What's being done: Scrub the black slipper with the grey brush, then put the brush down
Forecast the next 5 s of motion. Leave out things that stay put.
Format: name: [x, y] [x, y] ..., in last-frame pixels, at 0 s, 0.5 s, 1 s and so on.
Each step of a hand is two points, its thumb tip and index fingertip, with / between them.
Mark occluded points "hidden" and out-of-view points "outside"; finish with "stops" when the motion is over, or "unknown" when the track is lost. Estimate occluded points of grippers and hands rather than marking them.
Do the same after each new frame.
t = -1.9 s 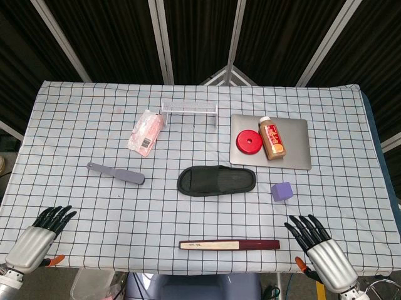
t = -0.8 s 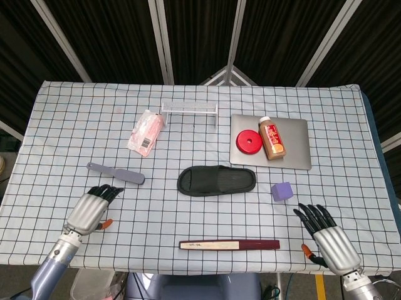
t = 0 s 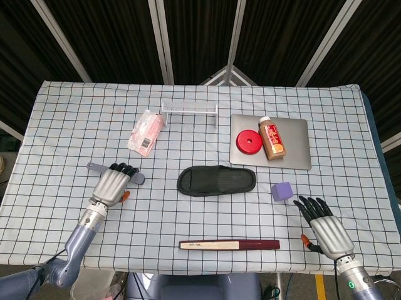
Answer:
grey brush: [117, 174] [117, 174] [116, 174] [116, 176] [115, 177] [113, 179] [114, 181] [113, 184] [121, 180] [132, 170] [155, 164]
left robot hand: [129, 193]/[138, 170] [127, 189]/[135, 168] [124, 184]/[132, 166] [125, 184]/[132, 168] [125, 185]/[132, 170] [125, 186]/[130, 171] [124, 188]/[130, 173] [124, 190]/[130, 175] [131, 187]/[137, 173] [142, 177]/[147, 163] [165, 171]/[169, 157]
right robot hand: [302, 235]/[294, 201] [301, 234]/[293, 201] [301, 234]/[293, 201] [300, 235]/[291, 201] [299, 235]/[289, 202] [299, 234]/[290, 201] [299, 234]/[291, 201] [298, 236]/[289, 202] [262, 237]/[248, 207] [220, 233]/[201, 207] [199, 225]/[179, 201]

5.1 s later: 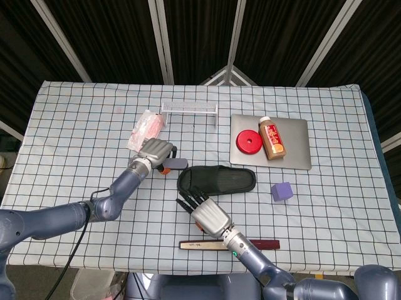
grey brush: [160, 163] [179, 167] [187, 173] [187, 176] [178, 178] [180, 175] [186, 175] [172, 177] [154, 181] [126, 190] [109, 196]
left robot hand: [170, 170]/[174, 156] [189, 176]/[194, 162] [196, 181]/[202, 167] [197, 182]/[202, 169] [187, 184]/[192, 169] [188, 181]/[193, 166] [195, 181]/[199, 167] [180, 182]/[184, 168] [163, 187]/[168, 172] [136, 198]/[142, 183] [118, 206]/[127, 188]
right robot hand: [196, 223]/[176, 200] [195, 214]/[177, 195] [194, 221]/[175, 202] [194, 221]/[175, 202] [195, 222]/[177, 204] [195, 223]/[176, 204] [194, 226]/[174, 207] [193, 226]/[174, 207] [204, 223]/[186, 202] [231, 218]/[215, 194] [247, 218]/[234, 194]

